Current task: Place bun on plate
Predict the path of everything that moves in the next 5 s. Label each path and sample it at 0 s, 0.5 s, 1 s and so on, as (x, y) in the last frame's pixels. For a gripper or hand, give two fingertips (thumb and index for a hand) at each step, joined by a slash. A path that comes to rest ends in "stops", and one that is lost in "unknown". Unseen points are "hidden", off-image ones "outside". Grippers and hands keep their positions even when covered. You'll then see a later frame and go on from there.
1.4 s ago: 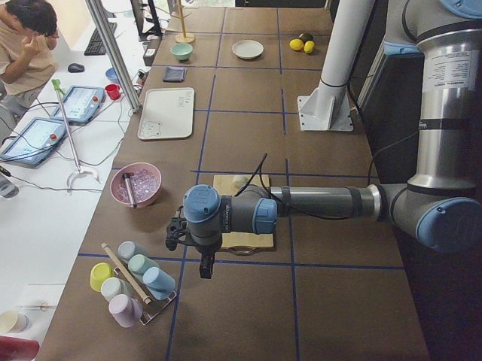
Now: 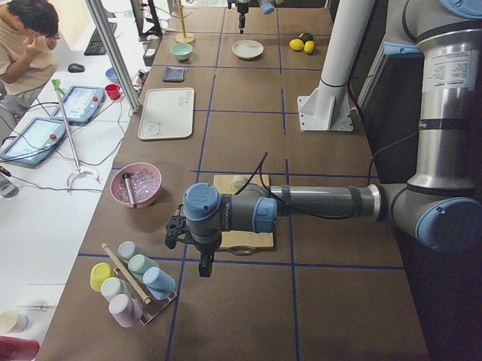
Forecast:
round cream plate: (248, 49) (248, 49) (248, 49) (248, 49) (248, 51) (244, 61) (236, 81) (237, 91) (241, 100) (244, 108) (244, 108)
hand on the left: (33, 39)/(37, 35) (37, 39)/(43, 36) (41, 38)/(48, 38) (44, 38)/(51, 38) (44, 38)/(50, 37) (43, 37)/(49, 37) (41, 37)/(48, 36) (39, 36)/(45, 34) (37, 35)/(43, 32) (35, 34)/(40, 30) (38, 38)/(44, 36)
hand on the right: (52, 38)/(56, 34) (53, 38)/(57, 35) (53, 39)/(57, 36) (53, 39)/(57, 36) (53, 38)/(57, 35) (52, 38)/(56, 35) (50, 38)/(53, 35) (49, 37)/(51, 33) (47, 36)/(49, 31) (46, 35)/(47, 29) (47, 36)/(49, 34)
robot's left gripper: (208, 272)/(213, 244) (208, 271)/(213, 243) (208, 271)/(213, 243) (208, 271)/(213, 243) (208, 271)/(213, 243) (207, 271)/(212, 243) (208, 271)/(213, 244) (208, 272)/(213, 245) (209, 273)/(213, 245) (208, 271)/(213, 243) (201, 260)/(209, 234)
robot's right gripper: (241, 34)/(240, 29) (246, 41)/(245, 36) (249, 43)/(248, 39) (250, 44)/(249, 42) (249, 43)/(248, 43) (241, 48)/(241, 48) (236, 71)/(236, 71) (242, 92)/(242, 92) (246, 97)/(246, 97) (237, 88)/(239, 82) (221, 53)/(221, 46)

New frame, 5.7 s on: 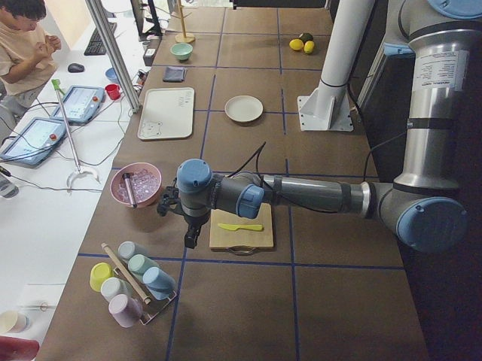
small white bun: hidden hidden hidden hidden (240, 181) (238, 176) (237, 166) (240, 140) (243, 113) (247, 109) (249, 109)
hand on the left: (44, 44)/(49, 45) (34, 32)/(38, 29) (40, 37)/(45, 36) (48, 45)/(53, 47) (56, 52)/(62, 57) (59, 54)/(65, 59) (60, 53)/(64, 57) (41, 35)/(42, 36) (23, 18)/(20, 15) (19, 17)/(17, 13) (19, 18)/(16, 14)
hand on the right: (49, 39)/(53, 41) (49, 37)/(54, 38) (48, 41)/(52, 43) (48, 45)/(49, 49) (47, 50)/(46, 54) outside outside outside (38, 11)/(36, 5) stops
robot's left gripper: (194, 243)/(203, 219) (209, 207)/(214, 185) (227, 189)/(230, 171) (237, 187)/(240, 170) (241, 190)/(243, 175) (242, 187)/(243, 181) (237, 170)/(238, 169) (231, 134)/(232, 133) (243, 113)/(243, 112) (250, 110)/(250, 108) (251, 114)/(251, 105)
robot's right gripper: (235, 10)/(232, 3) (247, 6)/outside stops

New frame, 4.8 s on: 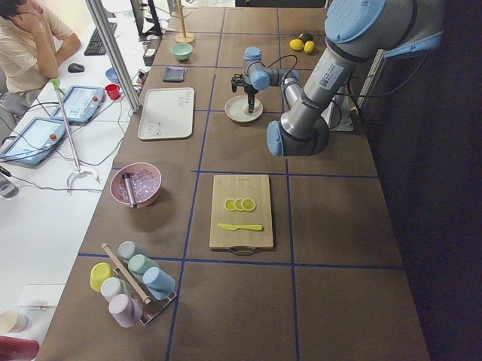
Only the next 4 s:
robot's left gripper: (251, 113)/(251, 108) (249, 112)/(249, 100) (240, 111)/(241, 98) (217, 145)/(224, 130) (209, 211)/(219, 190) (226, 254)/(232, 227) (234, 265)/(238, 237) stops

